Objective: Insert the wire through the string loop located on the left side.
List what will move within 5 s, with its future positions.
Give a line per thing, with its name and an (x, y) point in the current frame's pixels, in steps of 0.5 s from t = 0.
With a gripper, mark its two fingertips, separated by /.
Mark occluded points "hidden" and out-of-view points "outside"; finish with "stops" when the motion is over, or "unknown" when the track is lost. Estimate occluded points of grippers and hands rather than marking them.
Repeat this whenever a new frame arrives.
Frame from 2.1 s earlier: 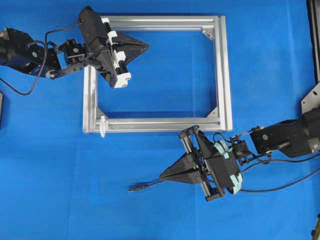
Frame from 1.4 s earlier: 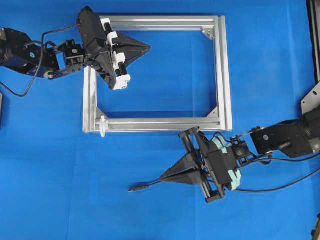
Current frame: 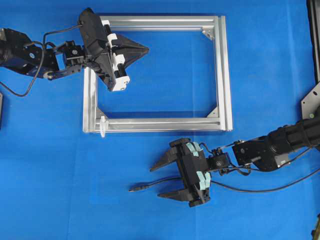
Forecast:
black wire with plug: (225, 187) (225, 186) (225, 186) (225, 184) (225, 184) (225, 184) (225, 184) (225, 179) (224, 161) (222, 150) (217, 151)
robot's right gripper: (158, 198)/(152, 171) (155, 185)/(155, 184) (157, 185)/(157, 184) (158, 185)/(158, 184) (158, 185)/(158, 184) (159, 185)/(158, 184) (158, 185)/(158, 184) (159, 183)/(158, 182) (157, 145)/(157, 144) (157, 128)/(157, 127) (142, 129)/(142, 129)

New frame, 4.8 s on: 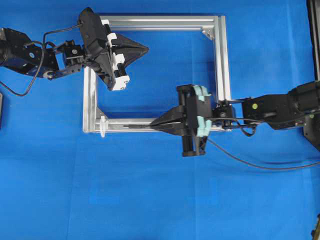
black wire with plug: (220, 149) (212, 153) (211, 153) (210, 152) (210, 152) (210, 152) (207, 152) (197, 151) (194, 151) stops
robot's left gripper: (144, 52)/(145, 54) (144, 51)/(145, 53) (144, 51)/(145, 53) (144, 51)/(145, 53) (144, 51)/(145, 53) (144, 51)/(145, 53) (144, 51)/(145, 53) (144, 51)/(144, 53) (140, 53)/(140, 55) (109, 62)/(109, 64) (81, 67)/(81, 69)
robot's right gripper: (152, 128)/(152, 127) (134, 130)/(134, 130) (132, 130)/(132, 130) (132, 129)/(132, 128) (132, 129)/(132, 128) (132, 129)/(132, 128) (124, 130)/(124, 129) (101, 129)/(101, 128) (98, 129)/(98, 128) stops

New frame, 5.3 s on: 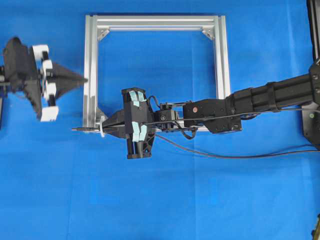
robot's left gripper: (81, 82)/(82, 84) (77, 132)/(77, 134) (80, 129)/(78, 136) (82, 115)/(75, 149) (84, 116)/(78, 147) (85, 115)/(79, 147) (85, 115)/(79, 145) (83, 125)/(82, 130) stops
robot's right gripper: (98, 128)/(98, 127) (98, 128)/(98, 127) (98, 128)/(98, 128) (98, 128)/(98, 128) (98, 128)/(98, 127) (98, 128)/(98, 128) (98, 128)/(98, 127) (98, 127)/(98, 126) (98, 128)/(98, 127) (109, 142)/(109, 111) (109, 142)/(110, 112)

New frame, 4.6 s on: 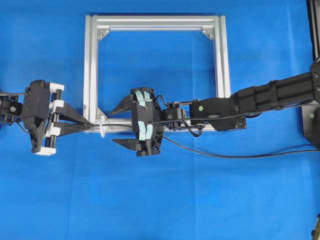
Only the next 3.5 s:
black wire with plug: (194, 150) (194, 150) (181, 151) (174, 150) (174, 149) (180, 151) stops
robot's left gripper: (83, 125)/(82, 130) (83, 125)/(82, 130) (58, 124)/(58, 129) (38, 122)/(37, 127) (40, 123)/(39, 128) (43, 111)/(35, 142) (43, 110)/(34, 142) (38, 100)/(27, 135)
robot's right gripper: (110, 142)/(110, 112) (110, 142)/(110, 112) (109, 142)/(110, 112) (109, 142)/(109, 112) (109, 142)/(109, 111) (108, 142)/(108, 111) (106, 140)/(106, 109) (102, 132)/(102, 96)

